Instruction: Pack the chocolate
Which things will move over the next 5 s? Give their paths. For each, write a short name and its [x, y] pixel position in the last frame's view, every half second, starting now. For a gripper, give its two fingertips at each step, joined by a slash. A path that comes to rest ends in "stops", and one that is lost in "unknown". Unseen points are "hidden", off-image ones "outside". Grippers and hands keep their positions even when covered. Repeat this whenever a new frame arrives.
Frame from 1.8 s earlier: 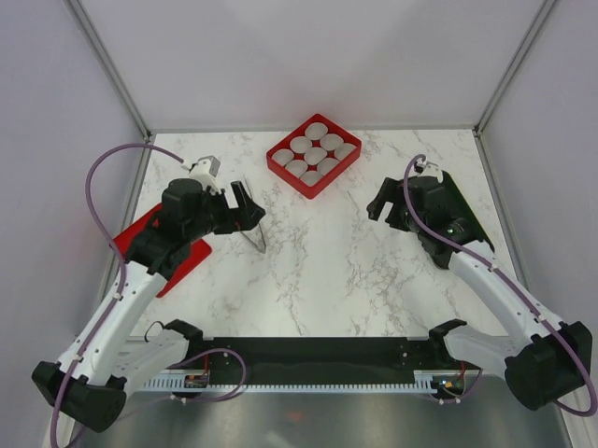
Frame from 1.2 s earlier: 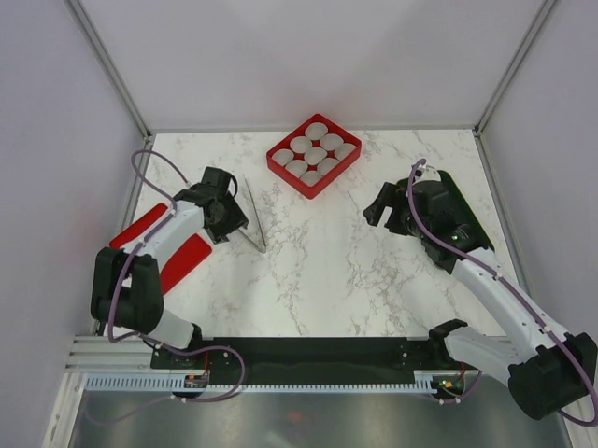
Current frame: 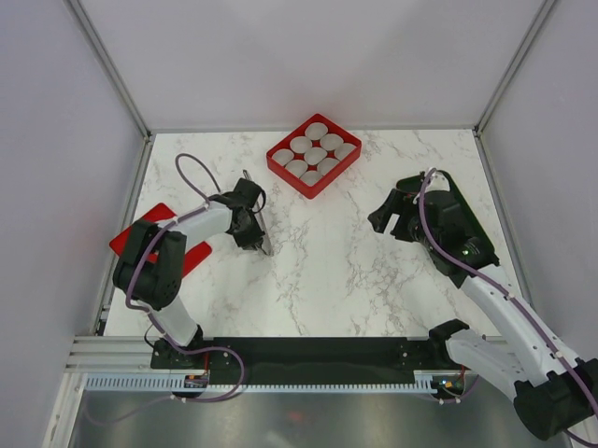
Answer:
metal tongs: [255, 216] [287, 233] [312, 249] [312, 249] [312, 249] [312, 249] [312, 249] [312, 249] [312, 249] [314, 238] [334, 220]
robot's left gripper: [256, 248]/[260, 246] [294, 274]/[298, 273] [296, 272]/[325, 263] [235, 231]/[261, 218] [216, 234]/[245, 227] stops
robot's right gripper: [370, 216]/[396, 222] [375, 222]/[401, 229] [372, 230]/[399, 239] [326, 251]/[356, 256] [298, 253]/[328, 254] [297, 260]/[327, 261] [296, 258]/[324, 260] [297, 260]/[325, 261] [297, 260]/[324, 260] [303, 262]/[322, 260] [319, 240]/[335, 238]

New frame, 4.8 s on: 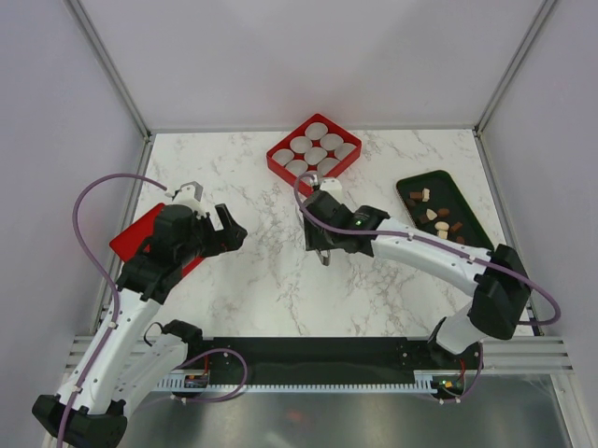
metal tongs: [317, 226] [354, 213] [424, 198] [432, 194] [430, 204] [432, 197] [431, 196] [429, 200] [431, 196] [416, 176] [357, 154]
white chocolate block: [426, 194] [426, 194] hidden [426, 194] [423, 192] [423, 192] [423, 192] [424, 190] [427, 183] [409, 161] [347, 137]
robot's left gripper: [215, 237]/[244, 230] [216, 237]/[245, 231] [219, 238]/[248, 232] [220, 239]/[249, 233] [221, 239]/[250, 234] [221, 239]/[250, 234] [221, 239]/[250, 234] [221, 239]/[250, 234] [221, 240]/[250, 234] [224, 241]/[253, 236] [232, 241]/[259, 239]
robot's right gripper: [308, 242]/[326, 239] [347, 227]/[364, 226] [417, 205]/[432, 209] [427, 201]/[439, 206] [423, 209]/[435, 214] [426, 201]/[437, 206] [423, 198]/[434, 203] [421, 205]/[432, 209] [424, 205]/[431, 208] [422, 183]/[429, 186] [345, 152]/[351, 153]

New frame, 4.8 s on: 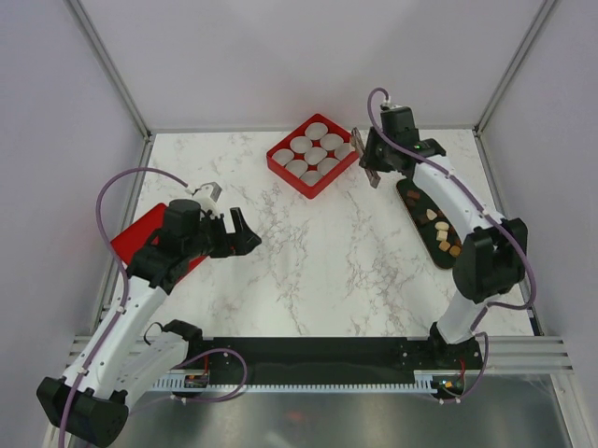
metal tongs: [365, 158] [340, 147] [327, 144] [327, 144] [344, 141] [387, 164] [424, 207] [417, 204] [414, 205] [415, 206] [413, 183]
white chocolate block: [355, 140] [331, 131] [320, 129] stops
brown chocolate block: [413, 194] hidden hidden hidden hidden [413, 194] [413, 194] hidden hidden hidden [409, 159]
robot's right gripper: [362, 163]/[369, 164] [329, 147]/[336, 148] [324, 148]/[330, 148] [323, 149]/[332, 150] [328, 145]/[337, 146] [393, 170]/[404, 172] [416, 212]/[430, 216] [410, 208]/[425, 213] [408, 210]/[423, 215] [410, 210]/[420, 214] [411, 193]/[420, 196]

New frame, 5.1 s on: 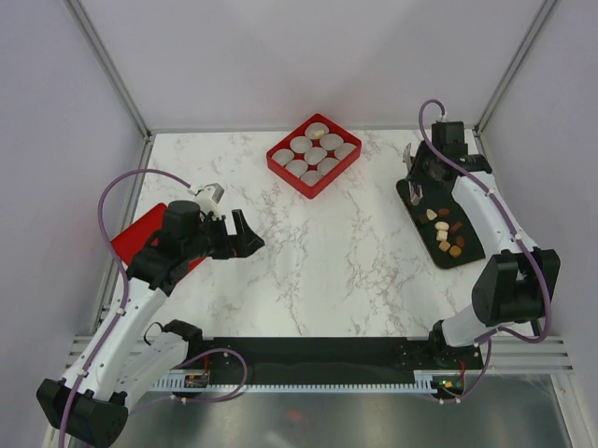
metal tongs: [412, 175] [348, 146] [336, 154] [337, 151] [340, 144] [377, 153] [423, 204] [423, 213] [420, 218] [418, 220] [417, 210]
brown chocolate block: [409, 159] [342, 131] [330, 142] [330, 145] stops
robot's right gripper: [407, 178]/[417, 182] [340, 151]/[349, 152] [334, 155]/[344, 157] [334, 158]/[345, 160] [334, 151]/[347, 152] [372, 159]/[387, 160] [418, 211]/[433, 215] [416, 219]/[430, 223] [413, 224]/[426, 228] [412, 223]/[422, 226] [415, 214]/[424, 216]

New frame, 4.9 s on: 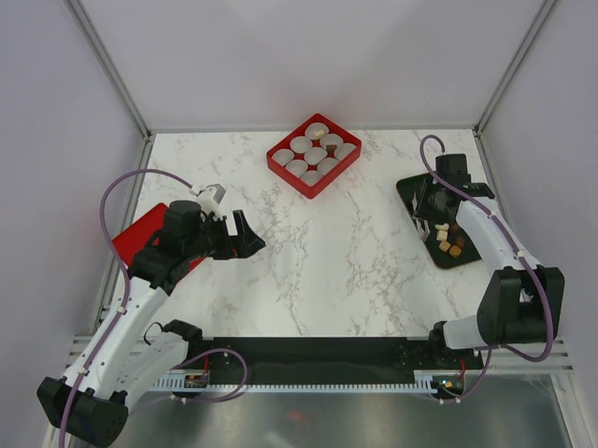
metal tongs: [420, 215] [398, 175] [353, 163] [352, 162] [352, 161] [361, 162] [407, 202] [428, 222] [428, 227] [429, 232] [429, 233]
dark rounded chocolate: [417, 201] [393, 157] [346, 147] stops
robot's right gripper: [415, 216]/[424, 219] [393, 180]/[400, 182] [350, 167]/[357, 168] [350, 166]/[358, 167] [348, 165]/[358, 167] [353, 157]/[364, 159] [418, 198]/[430, 202] [419, 231]/[431, 236] [417, 238]/[429, 243] stops

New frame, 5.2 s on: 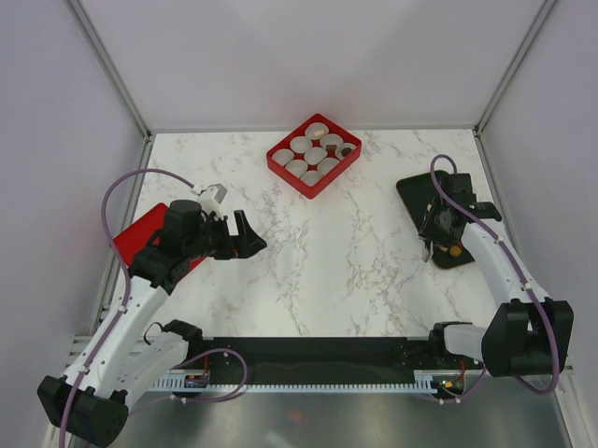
metal tongs: [430, 232] [385, 197] [321, 154] [314, 159] [315, 159] [322, 153] [373, 165] [425, 205] [428, 221] [425, 223] [423, 222]
dark square chocolate: hidden hidden [313, 134] [305, 143] [304, 147] stops
robot's right gripper: [421, 237]/[431, 241] [411, 196]/[420, 199] [318, 159]/[326, 159] [311, 161]/[319, 162] [308, 166]/[318, 166] [311, 162]/[322, 161] [366, 161]/[379, 163] [425, 210]/[439, 214] [420, 228]/[434, 233] [418, 226]/[432, 231] [416, 223]/[427, 228]

